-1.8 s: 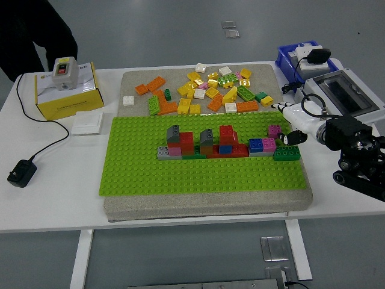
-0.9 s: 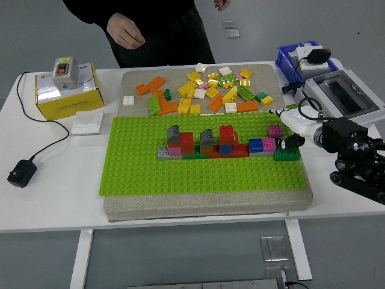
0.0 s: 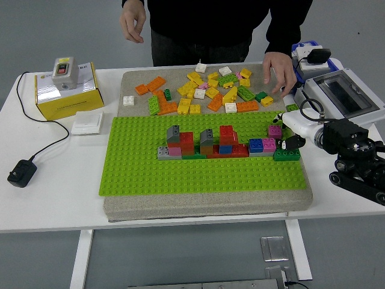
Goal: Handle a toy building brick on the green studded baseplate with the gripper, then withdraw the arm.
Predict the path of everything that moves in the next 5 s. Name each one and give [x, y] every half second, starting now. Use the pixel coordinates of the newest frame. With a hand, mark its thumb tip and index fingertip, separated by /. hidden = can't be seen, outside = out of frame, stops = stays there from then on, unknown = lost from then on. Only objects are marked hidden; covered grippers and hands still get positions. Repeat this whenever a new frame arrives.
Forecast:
pink square toy brick: [275, 132] [275, 133] [275, 134] [275, 134] [276, 133] [277, 131] [282, 125] [276, 122] [267, 120] stops
white and black robot hand: [277, 142]/[274, 122] [277, 142]/[277, 126] [277, 143]/[278, 127] [278, 142]/[279, 127] [278, 141]/[279, 126] [279, 137]/[280, 124] [284, 131]/[286, 118] [278, 128]/[280, 114] [269, 126]/[271, 111] stops
human hand on the left: [137, 35]/[142, 42] [142, 83]/[138, 95] [145, 110]/[133, 129] [146, 122]/[132, 143] [146, 123]/[132, 143] [146, 123]/[132, 143] [146, 123]/[132, 143] [148, 122]/[132, 143] stops
human hand on the right: [266, 82]/[273, 92] [262, 91]/[276, 107] [258, 97]/[272, 115] [256, 99]/[270, 119] [255, 98]/[270, 119] [253, 98]/[270, 119] [252, 97]/[270, 119] stops

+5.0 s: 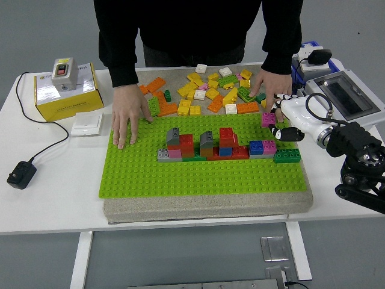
pink square toy brick: [268, 120] [262, 126] [257, 134] [256, 137] [255, 139] [256, 142] [257, 142] stops
white and black robot hand: [271, 126]/[273, 112] [264, 133]/[266, 118] [260, 141]/[261, 126] [259, 143]/[260, 128] [258, 146]/[259, 131] [258, 148]/[259, 133] [259, 148]/[261, 134] stops

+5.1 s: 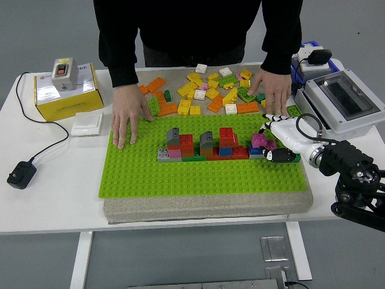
white and black robot hand: [262, 148]/[260, 132] [262, 148]/[259, 132] [261, 149]/[258, 132] [260, 152]/[258, 133] [260, 150]/[259, 131] [259, 139]/[259, 118] [265, 140]/[264, 115] [269, 143]/[263, 127] [268, 140]/[258, 138] stops

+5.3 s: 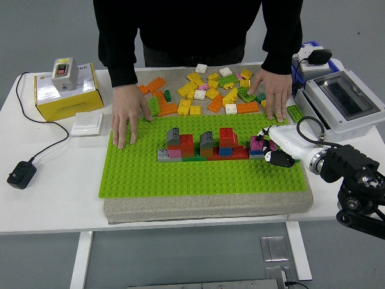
white and black robot hand: [266, 141]/[257, 139] [265, 141]/[257, 140] [264, 141]/[256, 140] [265, 140]/[257, 138] [268, 136]/[259, 134] [275, 122]/[267, 117] [291, 96]/[288, 85] [341, 68]/[338, 58] [373, 58]/[369, 44] [384, 60]/[381, 40] [384, 50]/[376, 35]
human hand on the left: [150, 120]/[132, 143] [150, 120]/[132, 143] [151, 120]/[132, 143] [152, 120]/[132, 142] [151, 109]/[132, 129] [140, 68]/[129, 78] outside outside outside outside outside
human hand on the right: [248, 94]/[270, 119] [248, 94]/[270, 119] [248, 94]/[270, 119] [248, 93]/[270, 118] [248, 91]/[269, 117] [250, 86]/[269, 108] [222, 61]/[237, 67] outside outside outside outside

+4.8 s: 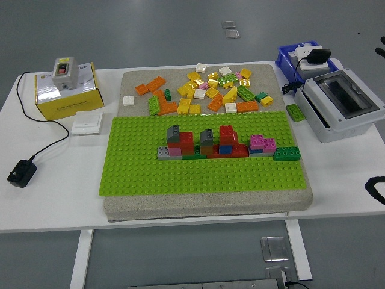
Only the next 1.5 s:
white and black robot hand: [384, 59]/[382, 39] [384, 36]/[366, 28] [383, 41]/[364, 37] [372, 34]/[356, 29]

